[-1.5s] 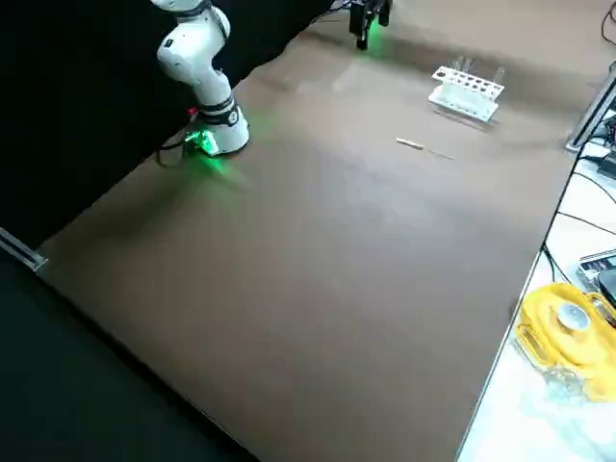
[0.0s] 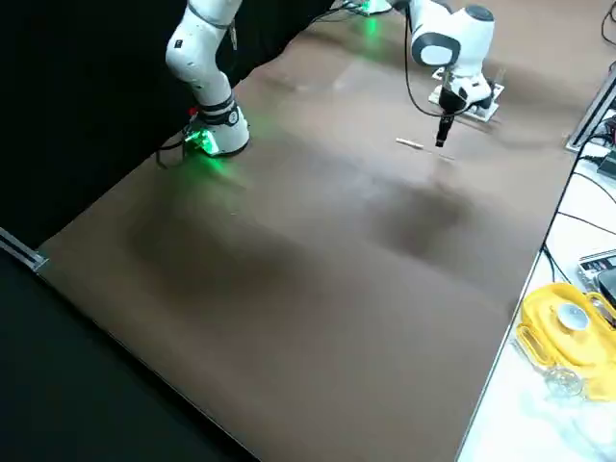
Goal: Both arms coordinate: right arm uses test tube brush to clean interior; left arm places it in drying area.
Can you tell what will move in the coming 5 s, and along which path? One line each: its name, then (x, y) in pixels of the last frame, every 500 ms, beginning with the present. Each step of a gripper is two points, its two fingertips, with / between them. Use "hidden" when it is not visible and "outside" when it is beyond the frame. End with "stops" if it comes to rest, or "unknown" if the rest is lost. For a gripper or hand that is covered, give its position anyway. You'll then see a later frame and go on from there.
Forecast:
test tube brush: (423, 148) (423, 148) (423, 148) (423, 148) (423, 145) (423, 134) (433, 115) (449, 92) (467, 74) (487, 61) (507, 47)
left gripper: (439, 146)/(452, 125) (438, 151)/(450, 133) (438, 155)/(448, 141) (438, 155)/(445, 147) (439, 149)/(443, 146) (440, 134)/(444, 131) (450, 108)/(454, 106) (465, 78)/(469, 76) (480, 57)/(484, 55) (496, 44)/(500, 43) (512, 31)/(516, 30)

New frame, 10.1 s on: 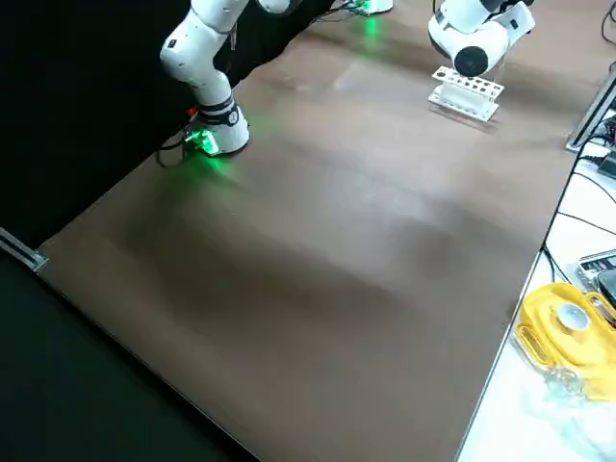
test tube brush: (505, 53) (506, 54) (506, 55) (506, 58) (504, 62) (501, 68) (499, 74) (497, 78) stops
left gripper: (509, 37)/(513, 37) (509, 38)/(513, 38) (509, 38)/(513, 38) (508, 41)/(512, 41) (506, 45)/(510, 45) (503, 51)/(507, 51) (501, 57)/(505, 57) (499, 61)/(503, 61) stops

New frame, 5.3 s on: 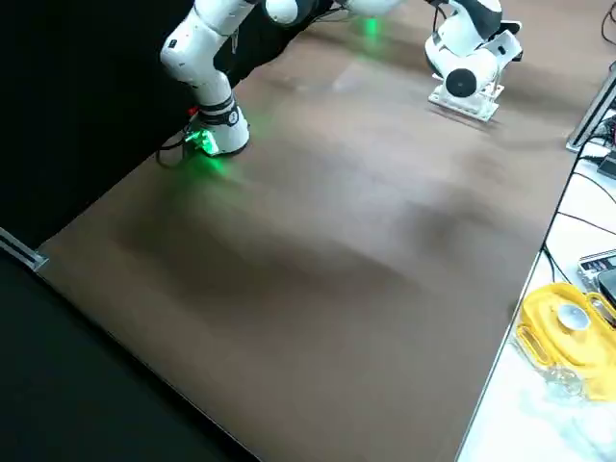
test tube brush: (498, 78) (500, 74) (503, 69) (504, 64) (502, 66) (497, 78) (493, 90) (483, 101) (466, 110) (449, 119) (440, 127)
left gripper: (500, 62)/(504, 62) (503, 57)/(507, 57) (505, 53)/(509, 53) (507, 48)/(511, 48) (506, 50)/(510, 50) (504, 62)/(508, 62) (502, 74)/(506, 74) (495, 87)/(499, 86) (483, 101)/(486, 99) (471, 115)/(474, 113) (459, 128)/(463, 125)
right gripper: outside outside outside outside outside outside outside (521, 13)/(534, 24) (515, 36)/(530, 45) (508, 60)/(526, 65) (500, 71)/(519, 76)

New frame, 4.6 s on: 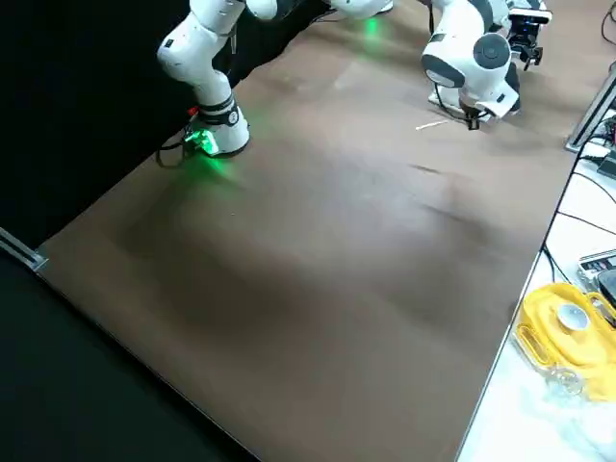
test tube brush: (446, 121) (439, 129) (433, 136) (427, 143) (423, 145) stops
left gripper: (469, 118)/(472, 115) (457, 130)/(460, 127) (446, 142)/(449, 139) (436, 151)/(442, 146) (433, 153)/(444, 142) (442, 146)/(456, 128) (435, 122)/(451, 99) (415, 82)/(433, 56) (396, 47)/(416, 19) (384, 46)/(405, 20) (373, 45)/(394, 22)
right gripper: (506, 64)/(526, 69) (498, 72)/(517, 78) (490, 80)/(509, 86) (484, 86)/(503, 92) (482, 87)/(501, 92) (482, 87)/(501, 92) (482, 87)/(501, 92) (482, 87)/(501, 92) (483, 88)/(501, 92) (485, 87)/(501, 91) (488, 86)/(502, 90)

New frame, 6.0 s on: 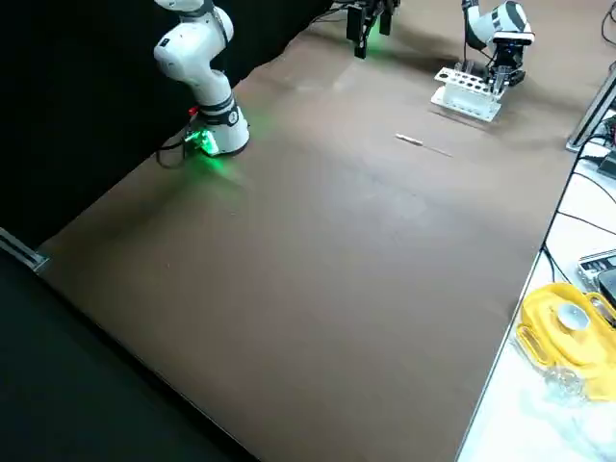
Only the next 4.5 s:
clear glass test tube: (497, 88) (499, 85) (502, 82) (513, 71) (523, 56) (529, 45) (531, 41) (533, 37) (531, 31) (518, 19)
right gripper: (493, 82)/(502, 85) (496, 78)/(506, 81) (500, 75)/(509, 77) (511, 63)/(520, 66) (521, 50)/(530, 54) (526, 43)/(534, 47) (526, 42)/(535, 46) (527, 41)/(536, 45) (526, 40)/(534, 43) (520, 38)/(528, 36)

